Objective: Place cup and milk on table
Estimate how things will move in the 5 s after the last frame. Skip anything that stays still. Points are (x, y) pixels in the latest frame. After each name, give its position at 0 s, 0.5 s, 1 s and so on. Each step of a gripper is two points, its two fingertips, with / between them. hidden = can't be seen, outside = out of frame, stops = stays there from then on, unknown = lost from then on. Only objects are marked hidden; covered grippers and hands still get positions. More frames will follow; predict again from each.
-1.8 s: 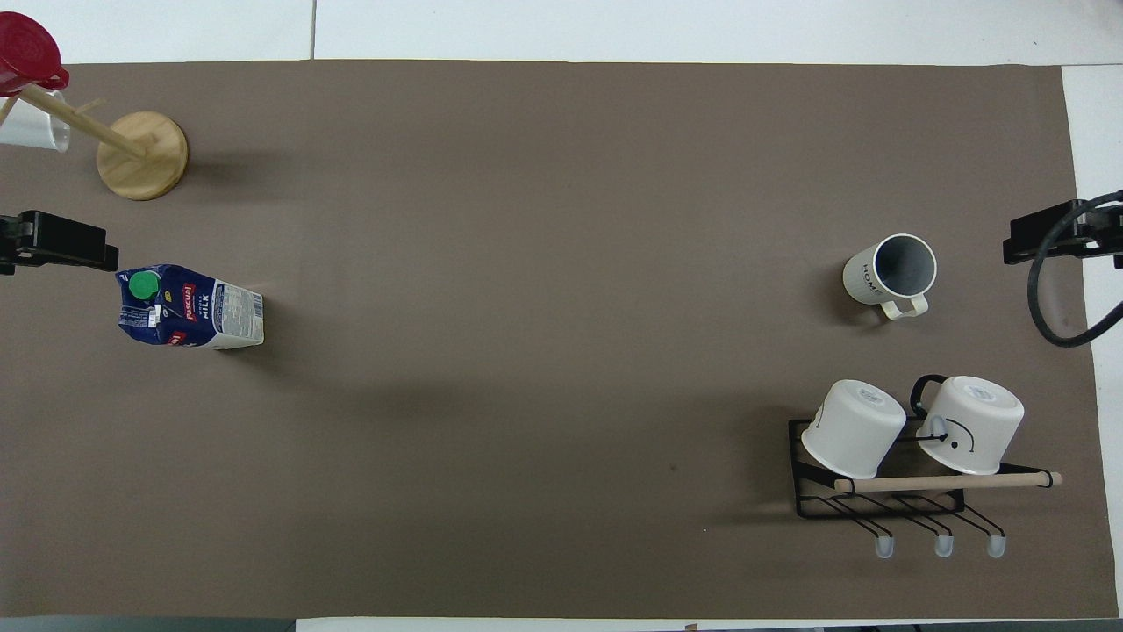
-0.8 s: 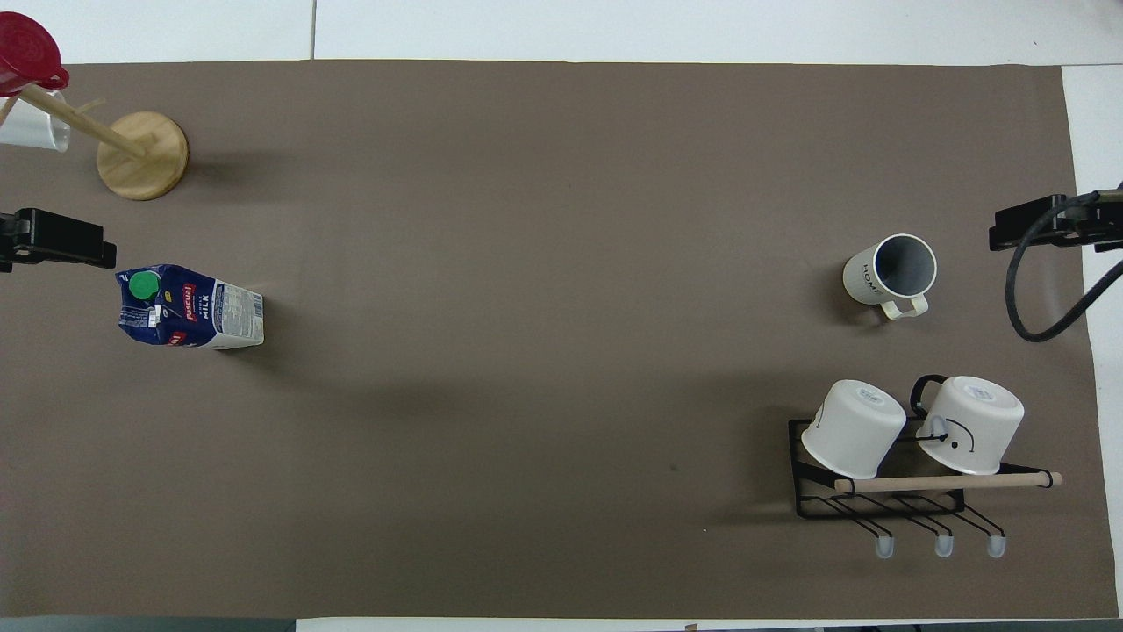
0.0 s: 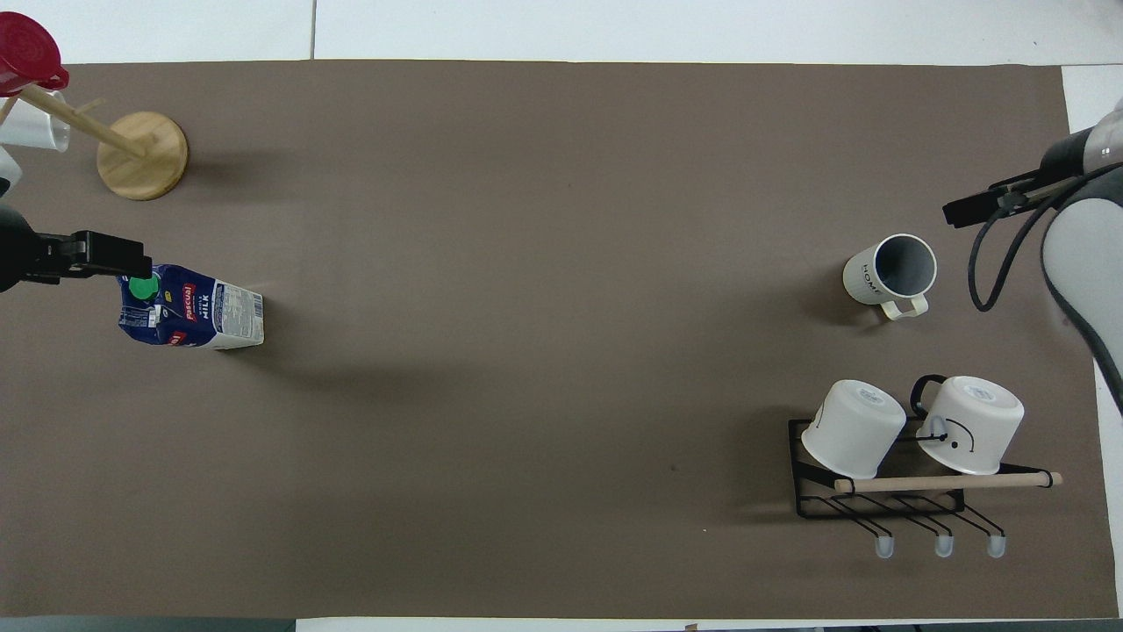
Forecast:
blue milk carton with green cap: (190, 309) (190, 309) (190, 309) (190, 309) (192, 306) (173, 285) (199, 264) (306, 249) (425, 254) (481, 262) (508, 268)
white mug with grey interior: (890, 274) (890, 274) (890, 274) (885, 271) (833, 236) (710, 252) (634, 277) (618, 294) (607, 301) (613, 306) (616, 309)
robot's left gripper: (143, 267)/(55, 274) (170, 281)/(90, 289) (182, 288)/(108, 299) (186, 288)/(113, 300) (174, 289)/(138, 294) (158, 266)/(123, 271) (154, 244)/(117, 248) (292, 226)/(254, 232) (422, 226)/(386, 234) (490, 242)/(456, 252) (518, 244)/(485, 252)
robot's right gripper: (1029, 186)/(952, 212) (981, 208)/(922, 243) (946, 228)/(898, 261) (912, 244)/(905, 249) (883, 216)/(880, 217) (699, 239)/(696, 240) (669, 271)/(666, 272) (642, 287)/(638, 288) (639, 292)/(635, 293) (646, 297)/(639, 299) (687, 274)/(626, 287)

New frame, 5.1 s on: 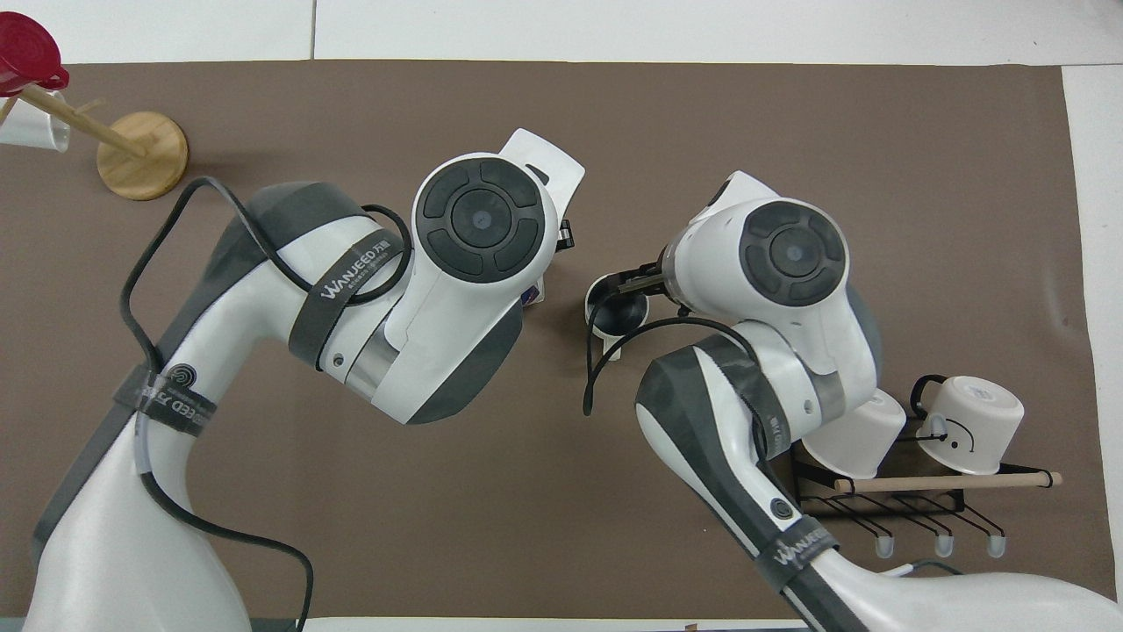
robot's left gripper: (522, 246)/(488, 254) (541, 267)/(508, 274) (544, 270)/(511, 277) (558, 270)/(495, 283) (550, 260)/(472, 277) (390, 224)/(305, 247) (243, 234)/(153, 249) (120, 239)/(22, 252) (91, 251)/outside (97, 258)/outside (100, 269)/(2, 273)
robot's right gripper: (700, 268)/(632, 282) (832, 237)/(749, 240) (1029, 267)/(931, 260) (1121, 277)/(1014, 265) outside/(1023, 263) outside/(1017, 263) (1121, 271)/(1017, 265) (1118, 275)/(1013, 270) stops

